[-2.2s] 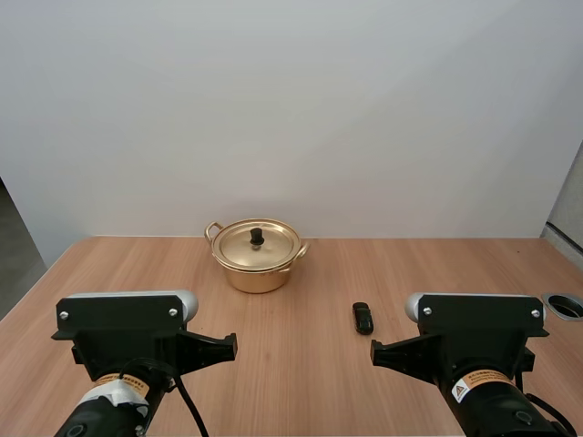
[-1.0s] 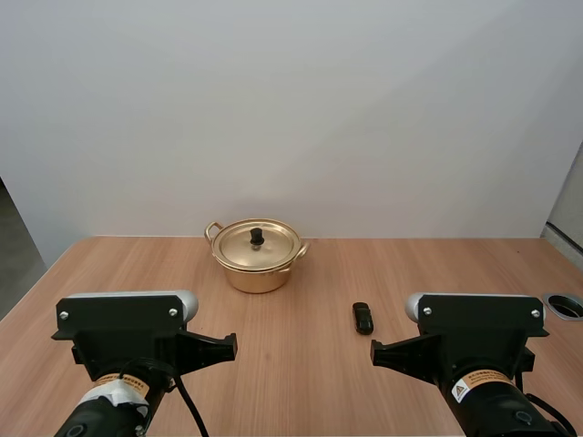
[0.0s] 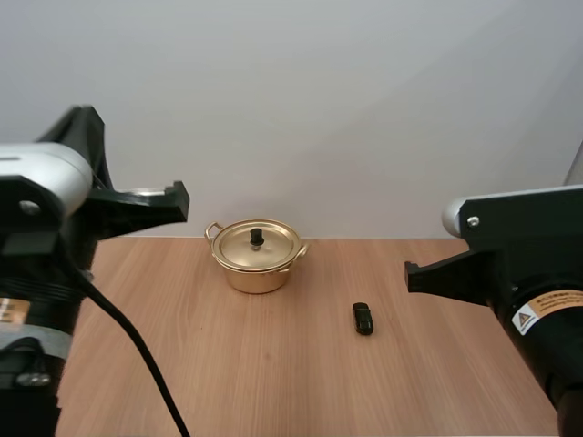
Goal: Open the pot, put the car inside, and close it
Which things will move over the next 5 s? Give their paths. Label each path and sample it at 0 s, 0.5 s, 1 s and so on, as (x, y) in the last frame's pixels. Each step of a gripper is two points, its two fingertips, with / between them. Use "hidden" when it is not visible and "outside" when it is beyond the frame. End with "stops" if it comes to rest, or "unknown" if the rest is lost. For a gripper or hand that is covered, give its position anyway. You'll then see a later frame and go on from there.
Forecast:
gold lid with black knob: (257, 244) (257, 244) (257, 244) (257, 244) (257, 244) (257, 244) (256, 244) (253, 230) (241, 155) (235, 104) (233, 102)
black toy car: (363, 318) (363, 318) (363, 318) (363, 318) (363, 318) (363, 318) (363, 318) (363, 318) (363, 318) (362, 315) (352, 300)
robot's left gripper: (85, 121)/(87, 121) (115, 136)/(117, 136) (175, 149)/(175, 149) (202, 86)/(235, 100) (226, 118)/(263, 129) (243, 208)/(271, 215) (252, 238)/(276, 247) (252, 243)/(263, 248) (235, 124)/(249, 127) (233, 84)/(248, 88) (233, 79)/(249, 82)
robot's right gripper: (475, 229)/(475, 229) (444, 185)/(444, 185) (394, 233)/(394, 233) (380, 244)/(405, 237) (380, 248)/(405, 240) (380, 247)/(405, 239) (380, 249)/(405, 241) (382, 247)/(403, 241) (365, 273)/(374, 271) (353, 317)/(383, 311) (348, 280)/(365, 274)

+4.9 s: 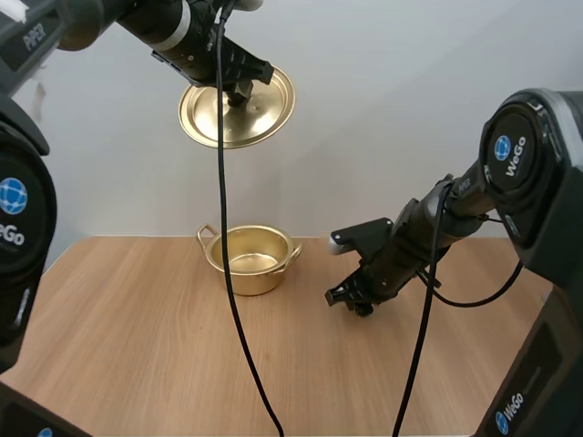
gold lid with black knob: (237, 106) (218, 89) (199, 72) (212, 133) (243, 227) (255, 241) stops
black toy car: (362, 302) (312, 290) (261, 277) hidden hidden hidden hidden hidden hidden hidden hidden
robot's left gripper: (233, 85)/(249, 89) (210, 28)/(228, 32) (175, 14)/(195, 16) (214, 139)/(228, 141) (241, 219)/(252, 221) (255, 228)/(265, 232) (254, 236)/(267, 241) (221, 183)/(255, 186) (163, 176)/(206, 178) (218, 203)/(266, 195) (182, 301)/(233, 292)
robot's right gripper: (351, 308)/(368, 303) (268, 202)/(284, 195) (243, 242)/(252, 237) (327, 194)/(327, 194) (396, 148)/(396, 148) (395, 149)/(395, 149) (394, 151)/(394, 151) (402, 165)/(402, 165) (399, 159)/(399, 159) (434, 161)/(434, 161) (439, 261)/(439, 261)

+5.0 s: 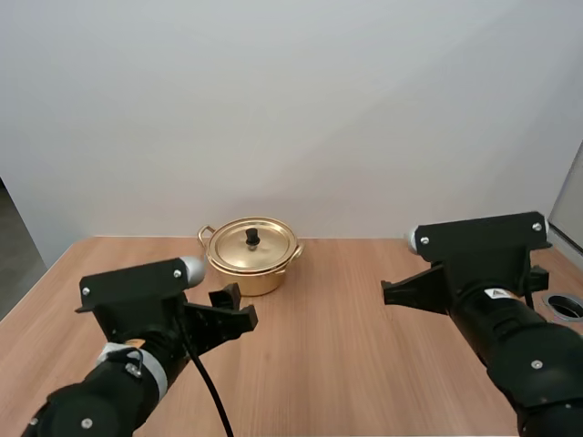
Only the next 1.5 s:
robot's left gripper: (182, 301)/(233, 292) (180, 328)/(205, 324) (175, 310)/(175, 310) (171, 310)/(171, 310)
robot's right gripper: (439, 261)/(439, 261) (393, 329)/(393, 329) (413, 324)/(413, 324) (424, 323)/(424, 323)

